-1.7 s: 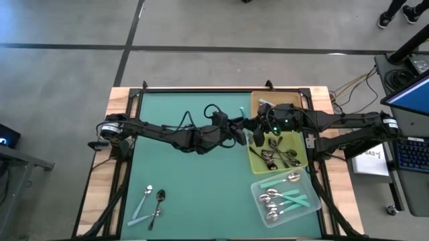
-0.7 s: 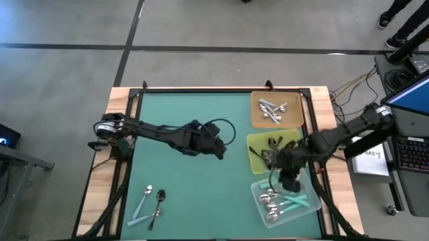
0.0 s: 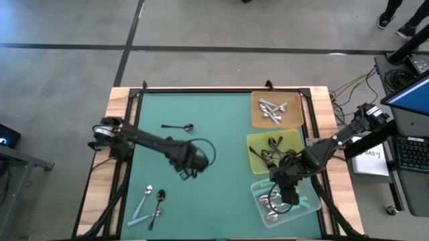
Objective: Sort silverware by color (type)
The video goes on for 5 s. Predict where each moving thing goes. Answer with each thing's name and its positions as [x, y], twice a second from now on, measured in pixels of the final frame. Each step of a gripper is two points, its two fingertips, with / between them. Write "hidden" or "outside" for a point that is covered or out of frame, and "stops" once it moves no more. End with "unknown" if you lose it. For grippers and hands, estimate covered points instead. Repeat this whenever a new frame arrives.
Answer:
black spoon: [157, 208] [157, 208] [157, 208] [157, 208] hidden hidden [199, 160] [218, 160] [234, 156] hidden hidden
blue-handled spoon: [142, 202] [142, 202] [142, 202] [142, 202] [144, 193] [146, 188] stops
blue-handled spoon: [145, 218] [145, 218] [145, 218] [145, 218] [148, 210] stops
robot's left gripper: [174, 157]/[178, 163] [155, 205]/[162, 208] [156, 205]/[162, 207] [159, 202]/[161, 203] [165, 194]/[165, 194] [186, 165]/[186, 165] [199, 154]/[199, 154] [220, 157]/[220, 157] [236, 149]/[236, 149] [242, 148]/[242, 148] [244, 148]/[244, 148]
robot's right gripper: [281, 195]/[281, 190] [282, 195]/[281, 189] [281, 195]/[279, 188] [278, 197]/[277, 190] [277, 197]/[276, 191] [277, 197]/[276, 191] [264, 189]/[263, 182] [244, 171]/[245, 166] [239, 169]/[239, 163] [236, 160]/[237, 154] [236, 155]/[236, 155]

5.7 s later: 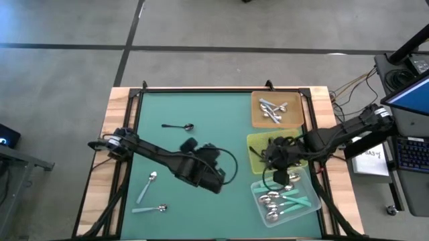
blue-handled spoon: [146, 187] [146, 187] [146, 187] [146, 187] [145, 187] hidden hidden [227, 148] [251, 153] [252, 153] hidden
robot's left gripper: [211, 151]/[214, 154] [190, 153]/[193, 155] [165, 162]/[167, 165] [150, 185]/[153, 187] [143, 187]/[146, 189] [146, 187]/[146, 188] [179, 171]/[179, 172] [227, 150]/[227, 151] [250, 151]/[250, 152] [252, 149]/[253, 149] [240, 141]/[243, 145]
robot's right gripper: [268, 166]/[268, 166] [273, 157]/[273, 157] [275, 159]/[276, 154] [275, 161]/[276, 153] [275, 161]/[276, 153] [275, 160]/[276, 153] [267, 162]/[269, 155] [245, 163]/[247, 156] [242, 159]/[244, 151] [243, 155]/[243, 152] [255, 135]/[255, 135]

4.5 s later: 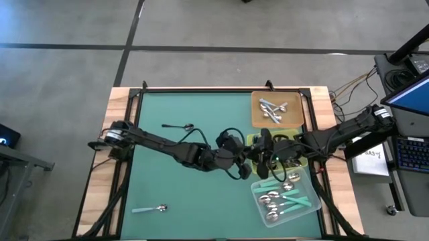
blue-handled spoon: [252, 153] hidden hidden hidden [279, 111] stops
black spoon: [178, 127] [178, 127] [178, 127] hidden hidden hidden [178, 127] [180, 127] [191, 125] [215, 121] [239, 116]
robot's left gripper: [252, 149]/[253, 149] [240, 141]/[243, 145] [207, 132]/[210, 136] [194, 132]/[196, 136] [180, 129]/[182, 133] [183, 124]/[184, 128] [180, 124]/[181, 127] [181, 129]/[181, 129] [197, 118]/[197, 118] [235, 112]/[235, 112] [245, 113]/[245, 113]
robot's right gripper: [243, 155]/[243, 152] [255, 135]/[255, 135] [271, 110]/[271, 109] [280, 107]/[281, 106] [278, 106]/[282, 103] [276, 103]/[280, 100] [276, 103]/[281, 100] [278, 105]/[282, 102] [273, 113]/[275, 111] [264, 125]/[265, 122] [247, 122]/[249, 117]

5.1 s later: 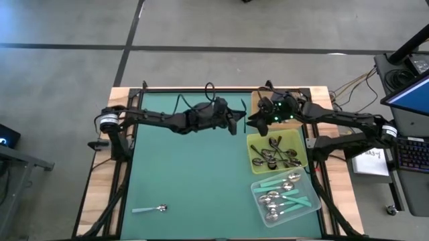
black spoon: [244, 115] [245, 115] [246, 114] [247, 113] [250, 112] [262, 125] [275, 145] [276, 149] [276, 152] stops
robot's left gripper: [245, 112]/[245, 112] [244, 110]/[244, 110] [245, 111]/[245, 111] [246, 110]/[246, 110] [245, 111]/[247, 113] [234, 150]/[235, 153] [189, 178]/[191, 182] [158, 210]/[160, 214] [147, 208]/[149, 213] [149, 205]/[150, 210] [150, 206]/[152, 211]
robot's right gripper: [246, 122]/[248, 118] [246, 125]/[247, 121] [243, 120]/[243, 116] [243, 119]/[243, 117] [243, 117]/[243, 117] [261, 130]/[261, 130] [274, 150]/[274, 150] [277, 152]/[278, 151] [277, 152]/[279, 146] stops

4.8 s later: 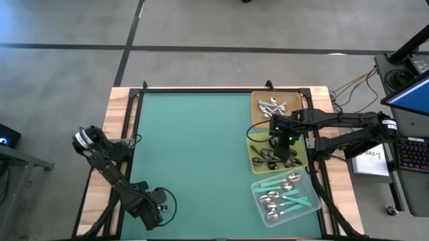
blue-handled spoon: [149, 209] [150, 209] [150, 211] hidden [207, 165] [230, 136] [239, 130] [243, 131] [260, 110] [271, 109] [272, 111]
robot's left gripper: [149, 205]/[151, 210] [152, 208]/[153, 213] [153, 207]/[154, 208] [174, 199]/[174, 200] [207, 159]/[207, 159] [233, 130]/[233, 130] [241, 125]/[241, 125] [244, 125]/[245, 125] [243, 124]/[246, 127] stops
robot's right gripper: [277, 152]/[279, 146] [276, 152]/[278, 146] [276, 152]/[278, 146] [270, 149]/[272, 144] [256, 147]/[257, 142] [245, 143]/[244, 136] [241, 137]/[240, 130] [240, 133]/[240, 131] [249, 115]/[250, 114] [273, 101]/[274, 101] [275, 107]/[279, 103]

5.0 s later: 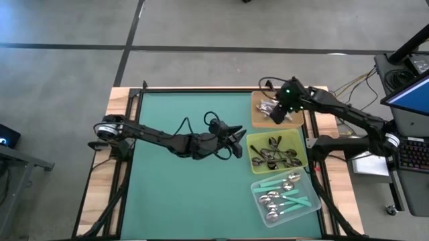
robot's left gripper: [242, 126]/[245, 129] [245, 133]/[248, 136] [245, 133]/[248, 136] [245, 133]/[248, 136] [245, 133]/[248, 136] [250, 140]/[252, 144] [249, 140]/[251, 144] [209, 123]/[211, 126] [183, 123]/[185, 126] [174, 119]/[176, 122] [168, 118]/[170, 122]
robot's right gripper: [275, 107]/[279, 103] [280, 114]/[283, 109] [284, 114]/[287, 110] [278, 110]/[281, 107] [276, 112]/[279, 109] stops

